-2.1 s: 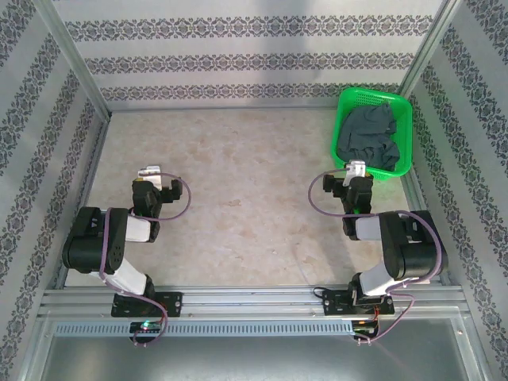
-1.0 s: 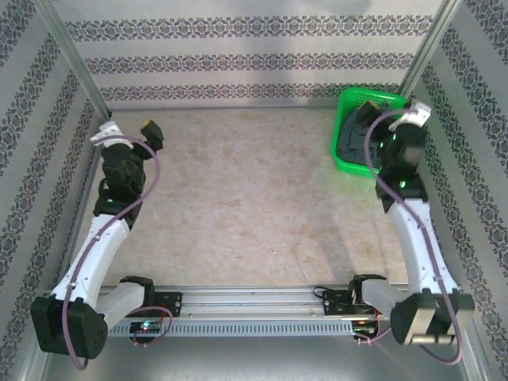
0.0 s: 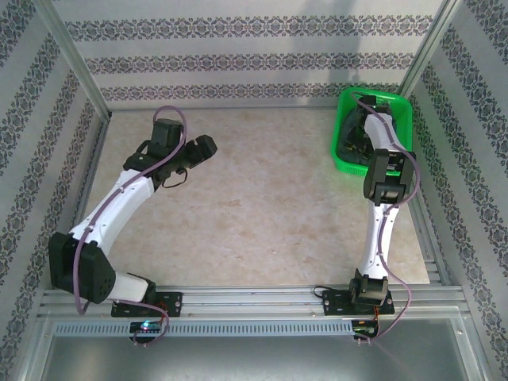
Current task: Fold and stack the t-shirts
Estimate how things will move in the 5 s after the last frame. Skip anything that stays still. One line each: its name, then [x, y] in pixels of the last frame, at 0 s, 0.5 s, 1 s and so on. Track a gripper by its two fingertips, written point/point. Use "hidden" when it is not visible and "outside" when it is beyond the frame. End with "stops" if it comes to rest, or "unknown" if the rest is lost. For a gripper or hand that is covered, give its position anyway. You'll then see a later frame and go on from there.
dark grey t-shirt: [367, 137] [378, 138] [345, 144] [283, 153] [245, 162] [245, 166] [245, 166] [245, 166] [244, 165] [242, 166] [234, 172]
green plastic basket: [371, 132] [383, 135] [388, 136] stops
robot's left gripper: [194, 159]/[212, 148] [190, 161]/[207, 150] [184, 164]/[204, 153] [162, 167]/[185, 154] [163, 178]/[184, 165] [200, 183]/[213, 172] [207, 163]/[219, 153] [219, 159]/[234, 157] [223, 154]/[228, 154] [215, 151]/[216, 151] [198, 165]/[199, 165]
robot's right gripper: [355, 150]/[365, 156] [386, 153]/[387, 154] [360, 90]/[361, 91] [304, 9]/[305, 10] [272, 160]/[286, 165] [269, 209]/[272, 210] [325, 210]/[326, 210] [299, 204]/[309, 208] [296, 204]/[307, 208] [276, 192]/[289, 197] [249, 196]/[265, 201]

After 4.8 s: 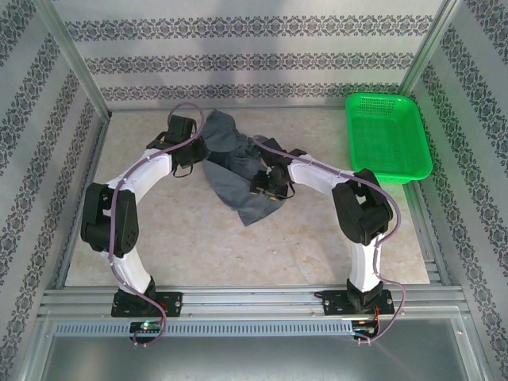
dark grey t-shirt: [241, 168] [223, 179] [230, 187] [233, 187] [233, 187] [233, 187] [231, 184] [229, 180] [226, 175] [224, 151] [224, 138]
robot's left gripper: [202, 153]/[203, 153] [179, 202]/[180, 202] [182, 210]/[193, 196] [187, 178]/[201, 170] [198, 188]/[203, 187] [190, 186]/[190, 186] [174, 195]/[175, 194] [170, 196]/[170, 196] [163, 182]/[163, 182] [132, 112]/[132, 111] [118, 103]/[118, 103]
robot's right gripper: [256, 192]/[270, 196] [256, 206]/[272, 210] [299, 192]/[307, 195] [298, 186]/[313, 191] [292, 195]/[306, 202] [291, 197]/[305, 205] [291, 191]/[301, 205] [280, 190]/[289, 201] [288, 180]/[288, 181] [308, 105]/[308, 106] [323, 98]/[323, 99]

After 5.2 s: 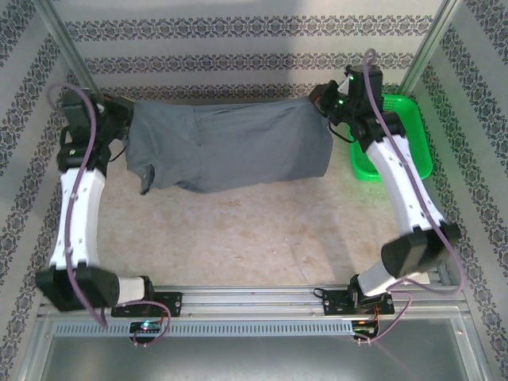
dark grey t-shirt: [226, 144] [227, 92] [235, 108] [245, 141] [251, 161] [251, 161] [243, 168] [240, 171] stops
robot's left gripper: [130, 104]/[130, 103] [129, 55]/[129, 55] [138, 154]/[139, 149] [151, 216]/[156, 203] [178, 224]/[182, 215] [180, 224]/[184, 219] [160, 213]/[160, 213] [150, 215]/[150, 215] stops
robot's right gripper: [312, 95]/[312, 95] [310, 37]/[311, 37] [324, 131]/[324, 132] [317, 187]/[326, 197] [312, 180]/[322, 188] [312, 181]/[321, 189] [319, 191]/[327, 199] [317, 211]/[328, 220] [311, 207]/[323, 222] [317, 215]/[326, 228] [329, 236]/[334, 243]

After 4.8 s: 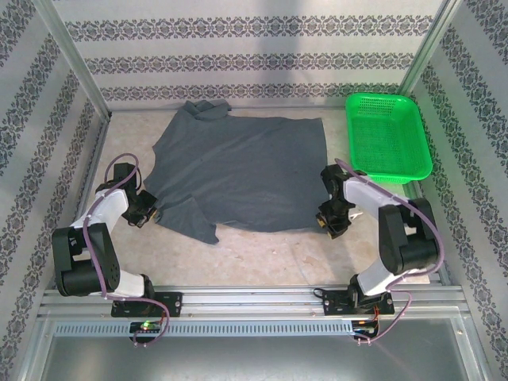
dark grey t-shirt: [240, 172] [240, 173] [241, 173] [239, 171] [227, 157] [220, 146] [236, 192] [221, 56] [232, 132] [229, 172] [227, 180]
robot's left gripper: [152, 214]/[152, 214] [153, 213]/[153, 213] [153, 212]/[154, 212] [155, 209]/[155, 209] [137, 146]/[137, 146] [82, 121]/[83, 121] [134, 120]/[134, 120] [93, 9]/[93, 9] [134, 163]/[135, 158] [150, 206]/[153, 198] [156, 193]/[160, 186]
robot's right gripper: [324, 227]/[330, 235] [331, 243]/[337, 251] [320, 229]/[327, 244] [321, 222]/[321, 222] [330, 123]/[331, 123] [370, 121]/[370, 121] [328, 99]/[328, 100] [364, 13]/[365, 13] [334, 152]/[337, 158] [323, 189]/[333, 198] [292, 200]/[300, 206]

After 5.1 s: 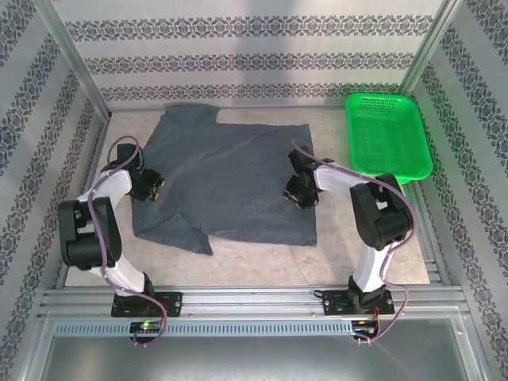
dark grey t-shirt: [226, 180] [237, 184] [246, 187] [246, 187] [246, 187] [246, 187] [246, 187] [246, 186] [245, 185] [244, 184] [240, 168]
robot's left gripper: [158, 192]/[161, 185] [176, 211]/[181, 203] [176, 207]/[185, 198] [198, 226]/[208, 222] [201, 227]/[209, 224] [202, 229]/[205, 228] [198, 224]/[198, 224] [178, 241]/[178, 241] [162, 250]/[163, 250] [168, 208]/[169, 208] [171, 152]/[171, 152]
robot's right gripper: [289, 198]/[297, 203] [313, 193]/[321, 199] [317, 182]/[327, 190] [312, 198]/[324, 205] [313, 199]/[325, 207] [314, 199]/[325, 206] [323, 207]/[333, 216] [340, 233]/[347, 243] [343, 237]/[344, 239] [341, 214]/[342, 215] [336, 183]/[336, 183]

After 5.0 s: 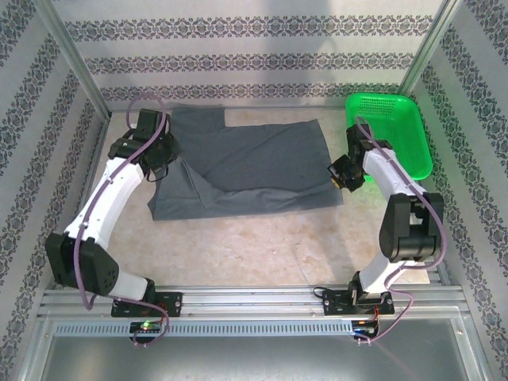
dark grey t-shirt: [240, 168] [240, 166] [240, 166] [240, 166] [239, 170] [233, 189] [231, 196] stops
robot's left gripper: [171, 153]/[171, 152] [171, 141]/[171, 141] [168, 145]/[175, 140] [162, 187]/[166, 184] [169, 203]/[172, 200] [156, 231]/[159, 228] [164, 212]/[172, 201] [181, 221]/[189, 212] [190, 213]/[191, 213] [200, 190]/[200, 189] [208, 183]/[220, 172]
robot's right gripper: [336, 183]/[337, 183] [332, 176]/[332, 177] [327, 169]/[333, 176] [328, 177]/[335, 182] [314, 194]/[319, 197] [311, 221]/[319, 224] [289, 197]/[301, 202] [279, 191]/[290, 196] [282, 191]/[292, 196] stops

